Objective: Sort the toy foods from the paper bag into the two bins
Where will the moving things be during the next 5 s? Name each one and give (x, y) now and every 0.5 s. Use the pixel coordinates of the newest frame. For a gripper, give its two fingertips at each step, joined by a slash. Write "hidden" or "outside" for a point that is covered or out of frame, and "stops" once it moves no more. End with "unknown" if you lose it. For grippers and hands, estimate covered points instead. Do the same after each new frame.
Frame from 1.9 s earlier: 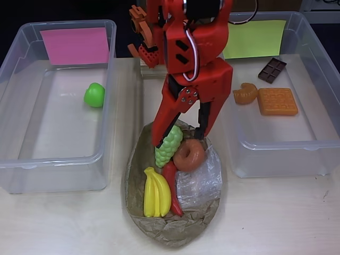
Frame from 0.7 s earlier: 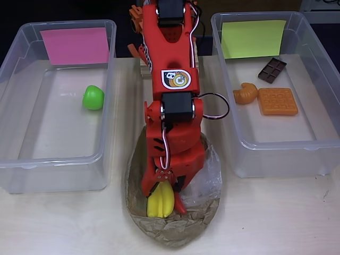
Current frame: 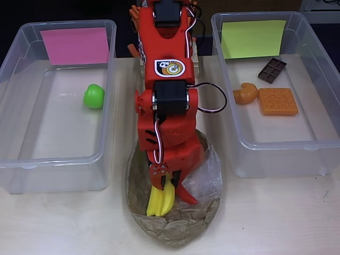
yellow banana bunch: (162, 194) (162, 166) (123, 100) (69, 120) (56, 126) stops
red chili pepper: (177, 184) (169, 189) (169, 189) (169, 189) (169, 189) (169, 189) (169, 189) (169, 189) (169, 189) (169, 191) (168, 193)
red robot gripper: (161, 190)/(174, 186) (161, 159)/(176, 156) (125, 94)/(141, 93) (73, 114)/(86, 117) (52, 120)/(72, 124) (29, 115)/(67, 120) (78, 123)/(109, 122) (135, 133)/(158, 128) (144, 138)/(178, 133) (146, 145)/(184, 141) (154, 147)/(185, 141)

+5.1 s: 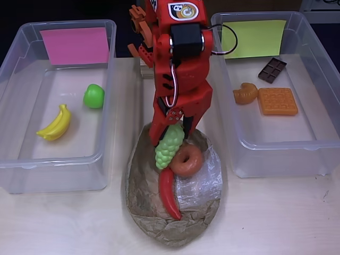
light green grape bunch: (169, 145) (122, 94) (84, 85) (79, 105) (83, 117) stops
brown donut: (186, 160) (186, 160) (186, 160) (186, 160) (186, 160) (186, 160) (186, 160) (186, 160) (186, 162) (183, 164) (181, 167)
red robot gripper: (155, 146)/(185, 139) (105, 91)/(144, 89) (69, 83)/(104, 84) (65, 105)/(95, 106) (56, 116)/(95, 117) (28, 104)/(78, 108) (50, 100)/(101, 103) (136, 146)/(177, 133) (159, 166)/(195, 150) (163, 171)/(197, 153) (167, 177)/(199, 156)

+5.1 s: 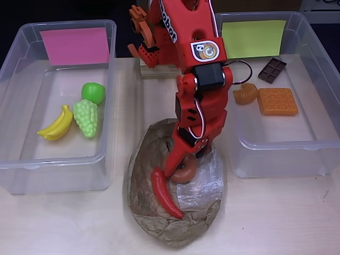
brown donut: (181, 167) (181, 165) (174, 142) (194, 100) (236, 60) (261, 80) (252, 114) (251, 120) stops
red robot gripper: (168, 177)/(199, 157) (168, 180)/(199, 158) (161, 158)/(192, 140) (178, 113)/(213, 101) (218, 71)/(255, 65) (245, 88)/(276, 87) (239, 116)/(269, 115) (245, 109)/(277, 108) (259, 84)/(287, 80) (235, 106)/(250, 99) (179, 162)/(197, 157)

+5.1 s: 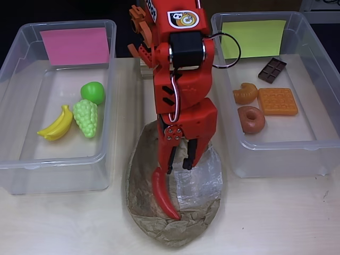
red chili pepper: (162, 194) (166, 193) (170, 193) (173, 179) (167, 120) (103, 63) (57, 61) (55, 80) (65, 89) stops
red robot gripper: (168, 174)/(187, 169) (166, 184)/(183, 180) (164, 194)/(179, 192) (166, 183)/(180, 181) (158, 126)/(174, 122) (95, 69)/(111, 72) (51, 64)/(60, 70) (51, 79)/(57, 86) (55, 80)/(66, 91) (45, 68)/(64, 79) (94, 72)/(107, 76)

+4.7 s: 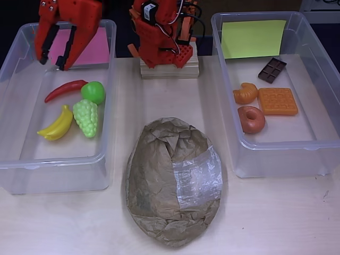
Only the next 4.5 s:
red robot gripper: (42, 63)/(62, 70) (129, 79)/(137, 81) (163, 94)/(168, 96) (166, 100)/(169, 100) (168, 106)/(170, 104) stops

